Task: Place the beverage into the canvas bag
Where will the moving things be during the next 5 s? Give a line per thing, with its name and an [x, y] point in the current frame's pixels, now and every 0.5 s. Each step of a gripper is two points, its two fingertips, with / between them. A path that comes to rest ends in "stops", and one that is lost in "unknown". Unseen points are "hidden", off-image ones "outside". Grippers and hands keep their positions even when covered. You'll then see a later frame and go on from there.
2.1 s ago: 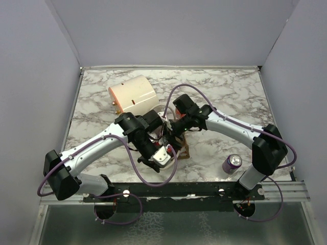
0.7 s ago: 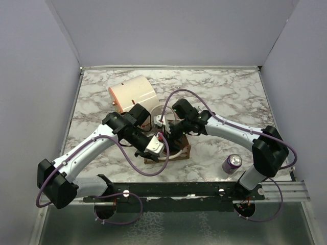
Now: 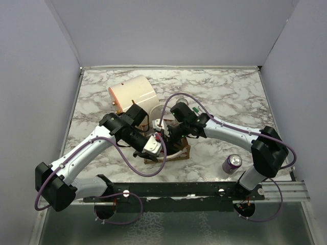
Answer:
robot's right gripper: [163, 154]/[162, 142] [163, 154]/[162, 143] [163, 155]/[161, 143] [164, 156]/[161, 143] [163, 157]/[160, 141] [163, 152]/[160, 136] [167, 143]/[165, 127] [172, 137]/[171, 121] [173, 141]/[172, 124] [170, 140]/[170, 128] [168, 140]/[168, 129]

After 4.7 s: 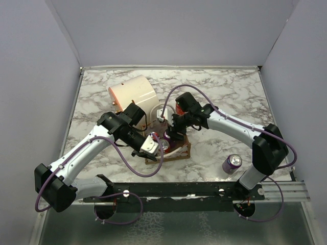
robot's right gripper: [169, 140]/[169, 129] [168, 140]/[167, 129] [166, 139]/[165, 129] [167, 139]/[166, 129] [168, 139]/[168, 128] [169, 140]/[169, 124] [168, 138]/[168, 121] [189, 127]/[193, 109] [218, 142]/[228, 126] [228, 160]/[238, 145] [231, 163]/[241, 148]

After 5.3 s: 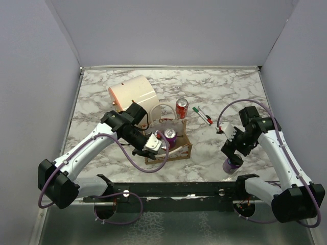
purple soda can: [232, 164] [229, 154] [225, 143] [224, 141] [224, 140] [221, 133] [212, 118] [193, 121] [180, 128] [181, 134] [182, 138]
robot's left gripper: [157, 157]/[156, 159] [157, 156]/[156, 158] [157, 155]/[157, 156] [157, 155]/[156, 157] [157, 155]/[156, 157] [159, 152]/[157, 156] [164, 147]/[161, 156] [164, 156]/[163, 158] [162, 169]/[162, 170] [164, 168]/[163, 169] [166, 166]/[165, 167]
robot's right gripper: [233, 164]/[240, 149] [233, 161]/[238, 150] [226, 144]/[231, 135] [219, 144]/[229, 131] [221, 141]/[230, 130] [222, 141]/[229, 132] [215, 120]/[220, 109] [197, 124]/[198, 111] [183, 131]/[181, 118] [186, 135]/[185, 123] [187, 138]/[187, 126]

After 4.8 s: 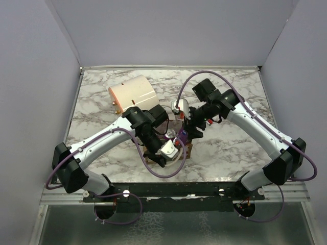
purple soda can: [182, 137] [180, 140] [178, 141] [177, 143] [176, 145] [175, 145] [176, 145] [177, 145] stops
robot's left gripper: [165, 166]/[165, 167] [164, 166]/[163, 167] [163, 167]/[161, 168] [160, 166]/[159, 167] [159, 165]/[157, 167] [157, 164]/[156, 166] [157, 164]/[155, 166] [156, 158]/[153, 162] [151, 147]/[147, 157] [144, 124]/[145, 138] [136, 112]/[143, 128]
robot's right gripper: [188, 137]/[188, 125] [185, 142]/[185, 130] [183, 143]/[183, 132] [179, 147]/[179, 136] [178, 149]/[177, 138] [177, 150]/[176, 138] [176, 151]/[175, 137] [177, 137]/[178, 122] [188, 110]/[196, 94] [184, 107]/[195, 96] [178, 107]/[188, 96]

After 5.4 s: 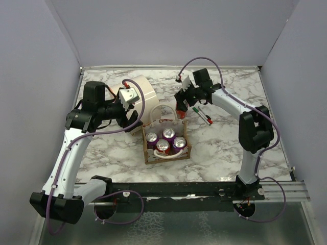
red soda can: [181, 109] [181, 109] [188, 100] [181, 110] [168, 121] [160, 127] [156, 131] [154, 135] [153, 136] [153, 138] [152, 141]
robot's left gripper: [135, 107]/[143, 122] [140, 110]/[146, 125] [146, 130]/[145, 146] [151, 140]/[148, 154] [151, 148]/[148, 159] [150, 149]/[147, 160] [147, 150]/[145, 160] [145, 151]/[143, 161] [144, 152]/[141, 162] [142, 152]/[140, 162] [140, 153]/[138, 163]
robot's right gripper: [177, 109]/[185, 99] [178, 108]/[184, 101] [185, 98]/[192, 89] [184, 110]/[186, 97] [168, 125]/[166, 113] [159, 132]/[156, 121] [157, 136]/[154, 125] [155, 140]/[152, 129] [155, 141]/[151, 130] [154, 142]/[150, 132] [155, 145]/[152, 134]

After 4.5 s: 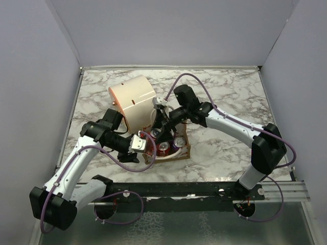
red soda can: [153, 138] [152, 141] [152, 144] [151, 146] stops
robot's left gripper: [142, 152]/[140, 162] [140, 153]/[138, 162] [140, 150]/[139, 160] [140, 144]/[139, 157] [140, 139]/[139, 152] [140, 139]/[139, 152] [140, 138]/[139, 151] [141, 132]/[141, 145] [135, 115]/[140, 130] [100, 94]/[119, 104] [83, 86]/[106, 90]
robot's right gripper: [154, 143]/[150, 132] [155, 145]/[152, 134] [152, 149]/[150, 137] [150, 152]/[148, 139] [150, 153]/[148, 141] [150, 152]/[148, 139] [149, 152]/[146, 136] [158, 140]/[156, 124] [181, 123]/[184, 107] [220, 100]/[236, 92] [228, 94]/[248, 89]

